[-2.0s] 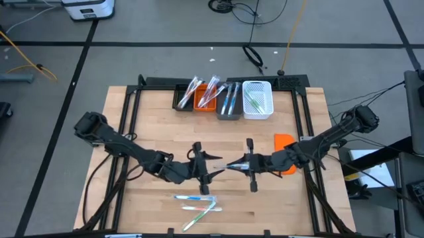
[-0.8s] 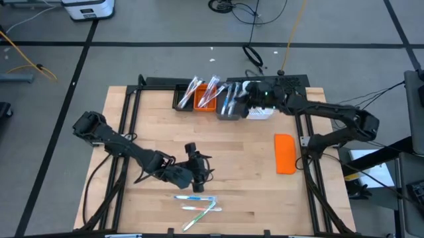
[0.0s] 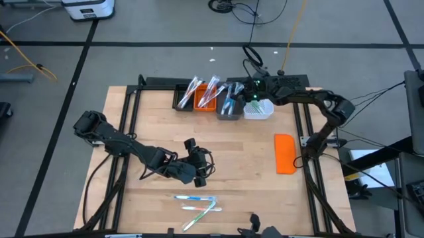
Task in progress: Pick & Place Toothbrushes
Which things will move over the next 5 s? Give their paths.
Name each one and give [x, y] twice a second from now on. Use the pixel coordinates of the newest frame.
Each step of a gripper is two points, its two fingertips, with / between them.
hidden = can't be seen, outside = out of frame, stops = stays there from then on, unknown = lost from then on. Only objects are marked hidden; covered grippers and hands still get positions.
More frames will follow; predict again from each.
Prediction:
robot's left gripper: [211, 152]/[214, 163] [211, 152]/[214, 163] [211, 152]/[214, 163] [211, 152]/[214, 163] [211, 152]/[214, 163] [210, 155]/[212, 166] [208, 158]/[209, 169] [202, 172]/[202, 183] [190, 186]/[190, 197] [188, 187]/[189, 197] [190, 192]/[190, 200]
robot's right gripper: [230, 97]/[230, 97] [228, 101]/[228, 101] [228, 102]/[229, 100] [228, 94]/[232, 91] [229, 82]/[233, 80] [225, 85]/[229, 82] [215, 122]/[215, 118] [217, 162]/[216, 156] [216, 175]/[215, 168] stops

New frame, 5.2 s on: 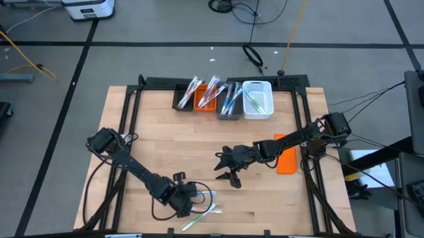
blue wrapped toothbrush: [196, 194] [198, 182] [195, 157] [195, 148] [197, 149] [199, 150] [199, 150] [199, 150] [202, 151] [214, 128] [223, 106]
robot's left gripper: [190, 194]/[190, 196] [193, 185]/[193, 185] [188, 162]/[188, 162] [190, 150]/[190, 150] [194, 153]/[194, 154] [195, 155]/[195, 155] [195, 154]/[196, 154] [195, 151]/[196, 155] [193, 148]/[197, 157] stops
robot's right gripper: [216, 178]/[214, 170] [216, 178]/[214, 170] [215, 178]/[213, 170] [210, 172]/[209, 164] [203, 163]/[202, 154] [203, 153]/[202, 144] [203, 145]/[203, 144] [202, 145]/[202, 145] [204, 145]/[204, 144] [212, 123]/[212, 123] [224, 94]/[224, 94]

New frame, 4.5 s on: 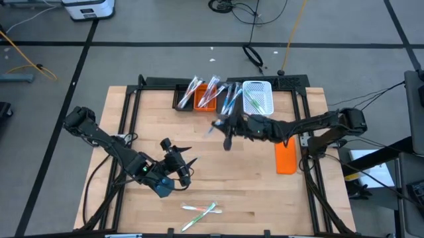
blue wrapped toothbrush: [214, 128] [223, 106] [226, 102] [228, 101] [228, 101] [229, 100] [231, 100] stops
robot's left gripper: [192, 148]/[197, 157] [193, 148]/[198, 158] [193, 148]/[198, 158] [193, 147]/[198, 157] [193, 147]/[198, 157] [193, 147]/[198, 157] [193, 147]/[198, 157] [193, 147]/[198, 156] [191, 172]/[193, 182] [183, 193]/[184, 202] [189, 205]/[189, 215]
robot's right gripper: [212, 123]/[212, 123] [224, 94]/[224, 94] [230, 88]/[230, 88] [226, 95]/[227, 95] [226, 99]/[229, 95] [229, 91]/[237, 86] [229, 85]/[237, 80] [227, 88]/[235, 84] [217, 105]/[223, 99] [210, 127]/[213, 119] [210, 129]/[213, 121]

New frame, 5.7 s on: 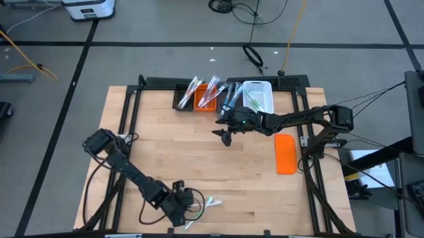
red wrapped toothbrush: [202, 206] [196, 179] [194, 158] [194, 146] [200, 142] [200, 143] [200, 144] [204, 137] [210, 118] [213, 97] [204, 101]
green wrapped toothbrush: [199, 214] [196, 201] stops
robot's left gripper: [187, 205]/[187, 205] [183, 182]/[183, 182] [184, 165]/[184, 165] [185, 154]/[185, 154] [193, 150]/[193, 150] [195, 149]/[196, 150] [195, 148]/[196, 150] [190, 147]/[194, 152] [187, 144]/[191, 152] [187, 136]/[192, 143] [186, 122]/[192, 128]
robot's right gripper: [212, 131]/[215, 123] [212, 131]/[215, 123] [210, 134]/[213, 125] [204, 142]/[205, 132] [204, 146]/[203, 135] [204, 141]/[204, 141] [204, 142]/[204, 141] [204, 140]/[204, 140] [208, 114]/[208, 114] [210, 96]/[210, 96] [199, 100]/[199, 100]

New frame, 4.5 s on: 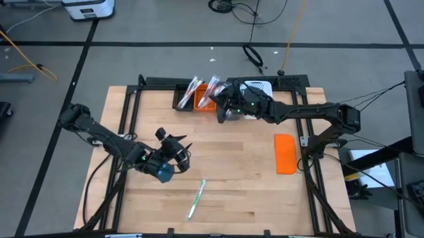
red wrapped toothbrush: [213, 97] [204, 101] [203, 106] [202, 108] [202, 108] [201, 109] [201, 109] [199, 107] [195, 103] [189, 94] [187, 88]
robot's left gripper: [187, 136]/[192, 143] [186, 122]/[192, 128] [184, 112]/[190, 117] [191, 116]/[196, 123] [195, 114]/[200, 120] [200, 110]/[204, 115] [202, 113]/[202, 113] [201, 113]/[201, 113] [194, 108]/[194, 108] [190, 103]/[190, 103] [185, 93]/[185, 93]
robot's right gripper: [210, 96]/[210, 96] [199, 100]/[199, 100] [199, 105]/[199, 104] [198, 108]/[198, 107] [197, 109]/[197, 109] [197, 110]/[197, 110] [197, 112]/[198, 111] [198, 112]/[198, 111] [201, 114]/[204, 105] [206, 134]/[208, 123] [212, 155]/[213, 145]

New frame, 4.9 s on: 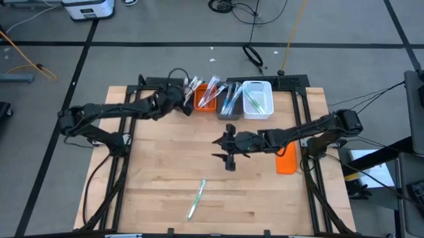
robot's left gripper: [186, 94]/[186, 94] [180, 91]/[180, 91] [183, 94]/[183, 94] [183, 95]/[183, 95] [183, 96]/[183, 96] [182, 96]/[183, 96] [184, 99]/[185, 100] [183, 96]/[187, 99] [182, 95]/[187, 98] [185, 128]/[189, 132] [194, 165]/[196, 171]

